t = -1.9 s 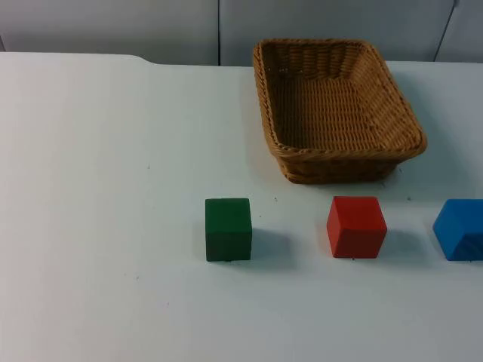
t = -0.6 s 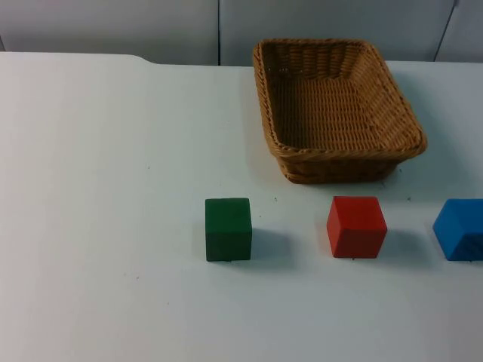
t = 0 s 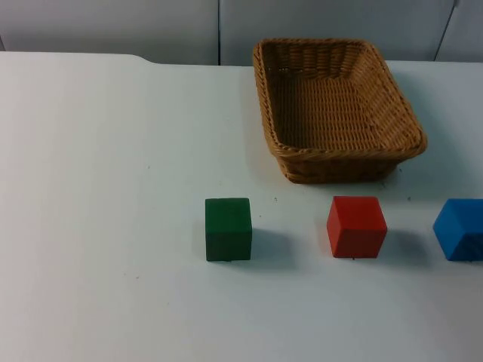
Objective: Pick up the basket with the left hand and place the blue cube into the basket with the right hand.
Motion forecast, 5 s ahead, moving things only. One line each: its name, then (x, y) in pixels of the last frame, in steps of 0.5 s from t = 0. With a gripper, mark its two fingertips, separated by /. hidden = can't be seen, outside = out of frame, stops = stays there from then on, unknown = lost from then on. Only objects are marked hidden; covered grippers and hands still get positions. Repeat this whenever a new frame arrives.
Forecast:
left gripper: outside outside outside outside (151, 56)/(217, 37) (192, 80)/(255, 60) (228, 106)/(290, 86) (241, 121)/(304, 104) (244, 137)/(305, 116) (260, 131)/(297, 117) (268, 110)/(285, 105)

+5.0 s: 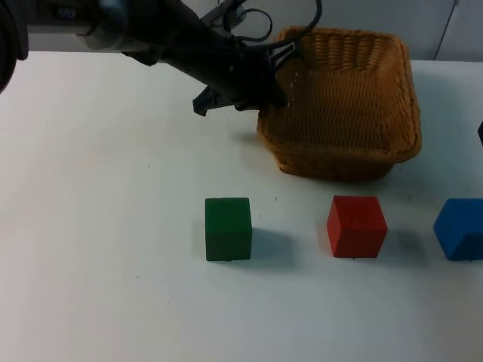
brown wicker basket: (340, 104) (339, 91) (315, 63) (291, 36) (228, 104) (196, 146) (185, 154) (183, 154) (184, 151) stops
blue cube: (468, 229) (468, 229) (468, 229) (468, 229) (468, 229) (468, 229) (468, 229) (468, 229) (473, 229) (481, 122) hidden
left gripper: (268, 110)/(285, 105) (266, 100)/(281, 94) (239, 54)/(254, 52) (206, 37)/(222, 34) (134, 101)/(155, 96) (97, 146)/(120, 139) (83, 155)/(106, 148) stops
right gripper: (481, 145)/(481, 148) (481, 143)/(481, 146) (481, 143)/(481, 146) (481, 143)/(481, 146) (478, 141)/(481, 145) (459, 172)/(481, 177) (440, 201)/(481, 207) (435, 223)/(481, 227) (444, 232)/(481, 233) (468, 124)/(481, 125) outside

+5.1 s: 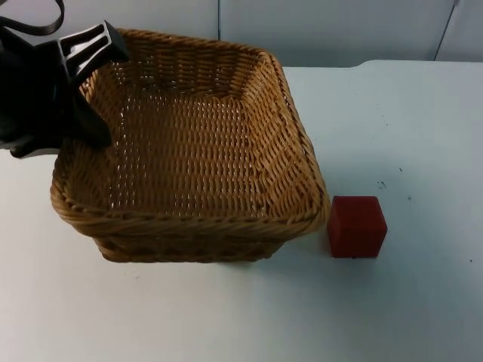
brown wicker basket: (186, 149) (187, 149) (187, 147) (186, 148) (185, 150) (148, 146) (91, 146) (82, 164) (73, 181) (61, 192) (59, 193)
blue cube: hidden (209, 45) (205, 105) (202, 123) (200, 126) (169, 126) (122, 129) (118, 147) (114, 164) (100, 170) (97, 170)
left gripper: (84, 152)/(107, 145) (84, 152)/(107, 145) (84, 150)/(107, 144) (83, 151)/(107, 144) (83, 152)/(106, 144) (49, 148)/(72, 141) (0, 150)/(20, 143) (0, 172)/(12, 163) (0, 193)/(5, 184) (0, 214)/(1, 208) (0, 228)/(0, 215)
right gripper: outside (174, 50)/(237, 19) (173, 114)/(233, 81) outside outside outside outside outside outside outside outside

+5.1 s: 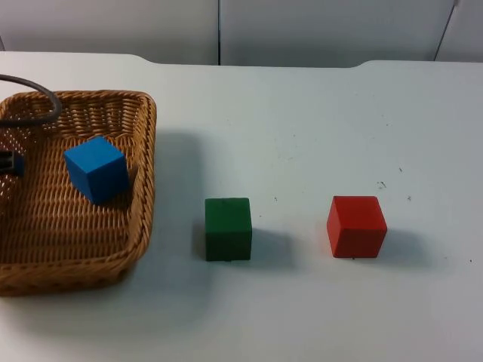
left gripper: (0, 230)/(0, 216) (0, 241)/(8, 218) outside outside outside outside outside outside outside outside outside

